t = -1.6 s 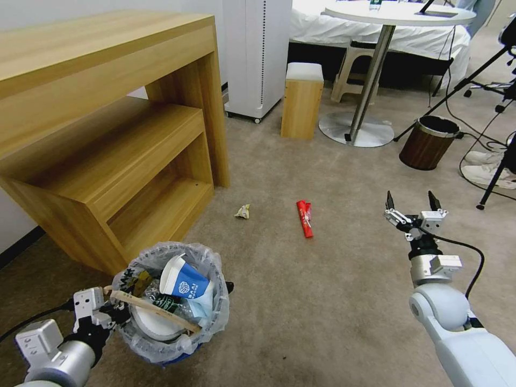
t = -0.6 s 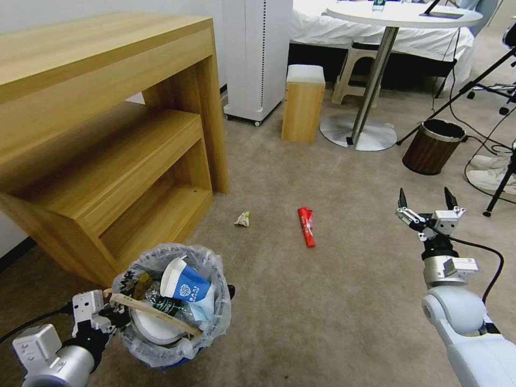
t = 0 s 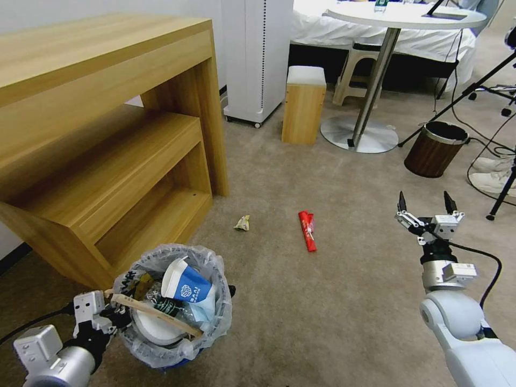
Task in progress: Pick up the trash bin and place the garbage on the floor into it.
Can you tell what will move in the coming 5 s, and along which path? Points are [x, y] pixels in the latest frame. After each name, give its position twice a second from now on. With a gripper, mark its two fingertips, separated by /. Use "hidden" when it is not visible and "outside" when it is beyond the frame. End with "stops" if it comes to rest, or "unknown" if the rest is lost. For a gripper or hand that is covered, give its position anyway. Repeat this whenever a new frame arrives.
long red wrapper: [308, 231] [305, 230] [302, 229] [298, 229] [295, 229] [293, 230] [295, 238] [297, 248] [299, 258] [300, 270] [302, 279]
small yellow wrapper: [243, 223] [240, 224] [237, 224] [234, 224] [230, 225] [227, 227] [227, 235] [227, 244] [226, 254] [226, 264] [225, 273]
robot's right gripper: [446, 194]/[402, 194] [444, 195]/[400, 196] [444, 193]/[400, 193] [444, 193]/[400, 194] [442, 195]/[399, 195] [441, 196]/[398, 196] [439, 197]/[396, 198] [438, 197]/[395, 199] [435, 198]/[393, 200] [434, 200]/[393, 201] [422, 213]/[385, 215]

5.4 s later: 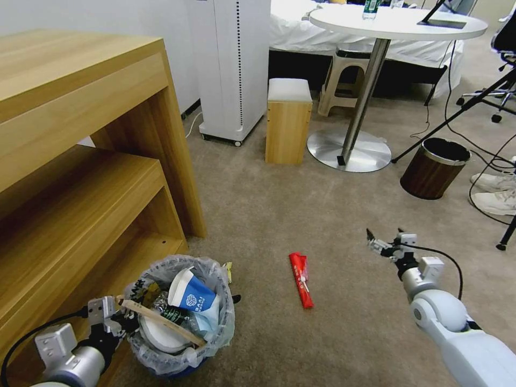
long red wrapper: [302, 279] [302, 279] [302, 279] [302, 279] [301, 279] [300, 276] [307, 267] [314, 259] [271, 238] [216, 215] [175, 248]
robot's right gripper: [398, 232]/[367, 232] [369, 254]/[341, 255] [342, 277]/[318, 280] [326, 283]/[303, 288] [306, 280]/[284, 286] [308, 280]/[291, 285] [309, 284]/[306, 285] [321, 271]/[319, 272] [283, 221]/[281, 223] [221, 215]/[219, 218] [189, 261]/[187, 264]

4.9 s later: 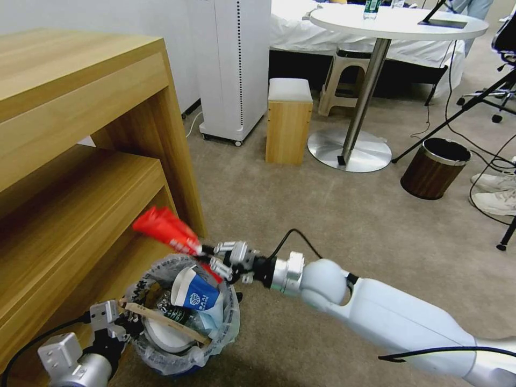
long red wrapper: [176, 241] [171, 277] [169, 282] [173, 289] [174, 290] stops
robot's right gripper: [191, 251]/[190, 254] [186, 283]/[185, 286] [188, 280]/[184, 299] [209, 232]/[194, 273] [294, 202]/[269, 217] [304, 232]/[279, 236] [266, 245]/[241, 247] [269, 258]/[245, 261] [255, 258]/[231, 262] [248, 263]/[225, 268] [253, 261]/[233, 267]

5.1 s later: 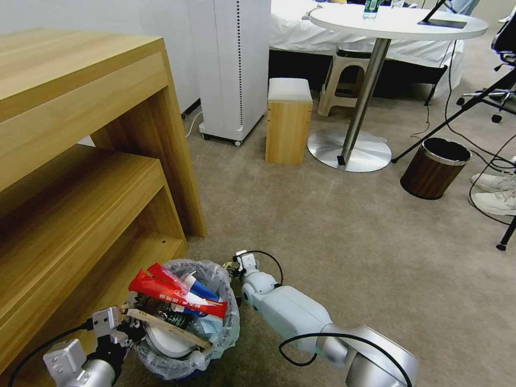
small yellow wrapper: [225, 273] [225, 273] [225, 273] [225, 273] [225, 271] [226, 270] [234, 254] [244, 234] [263, 222] stops
robot's right gripper: [248, 259]/[227, 266] [256, 261]/[235, 269] [244, 260]/[223, 269] [243, 258]/[222, 268] [243, 269]/[225, 280] [238, 276]/[231, 281] [207, 272]/[207, 272] [242, 242]/[242, 242] [259, 232]/[259, 232] stops

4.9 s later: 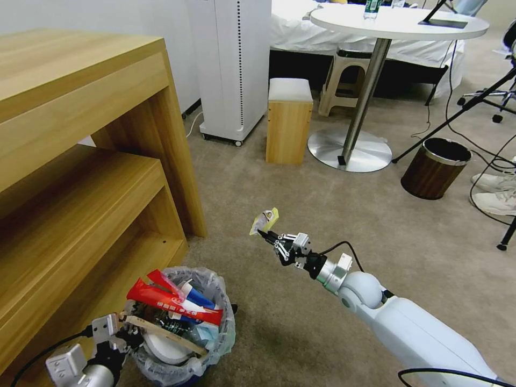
long red wrapper: [173, 298] [174, 299] [177, 296] [179, 290] [179, 289] [180, 290] [180, 290] [180, 291] [180, 292] [182, 296] [182, 296]
small yellow wrapper: [264, 222] [264, 223] [235, 229] [217, 268] [215, 273] [212, 274] [206, 281] [216, 289] [224, 292] [224, 300] [223, 300]
robot's left gripper: [143, 314]/[143, 314] [143, 315]/[144, 315] [147, 311]/[147, 311] [148, 304]/[148, 304] [146, 304]/[147, 304] [148, 306]/[148, 306] [148, 304]/[148, 304] [148, 305]/[148, 305] [148, 306]/[148, 306] stops
robot's right gripper: [260, 232]/[260, 232] [258, 233]/[258, 233] [225, 245]/[225, 245] [212, 282]/[212, 283] [212, 284]/[211, 284] [205, 286]/[205, 287] [205, 289]/[204, 292] [210, 277]/[204, 305] [218, 264]/[208, 306] [219, 258]/[209, 292] [221, 248]/[210, 275]

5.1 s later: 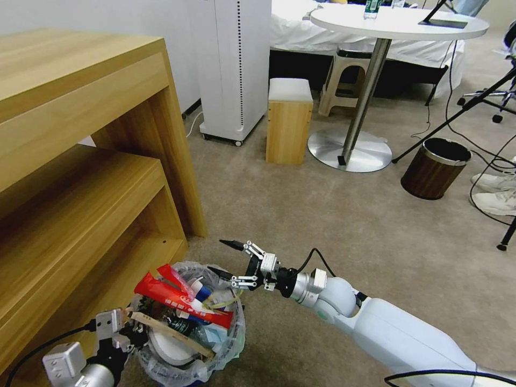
blue trash bin with plastic liner: [188, 326] [188, 326] [189, 326] [191, 328] [191, 326] [191, 323] [188, 325] [187, 316] stops
long red wrapper: [181, 296] [181, 296] [181, 296] [183, 299] [184, 296] [185, 292] [181, 295] [178, 285] [177, 285] [178, 283] [181, 280]
small yellow wrapper: [223, 300] [223, 299] [223, 298] [224, 301] [222, 296] [219, 293] [212, 293] [210, 284] stops
robot's left gripper: [150, 309]/[150, 309] [150, 309]/[151, 309] [150, 309]/[150, 309] [151, 313]/[152, 313] [156, 311]/[156, 311] [158, 303]/[158, 303] [153, 309]/[153, 309] [150, 302]/[154, 301] [140, 303]/[161, 296] [127, 295]/[160, 284] [124, 285]/[156, 273]
robot's right gripper: [223, 243]/[212, 269] [224, 237]/[211, 264] [216, 234]/[203, 260] [254, 195]/[238, 216] [305, 181]/[288, 198] [351, 180]/[334, 193] [359, 183]/[344, 192] [373, 184]/[348, 197] [378, 187]/[343, 204] stops

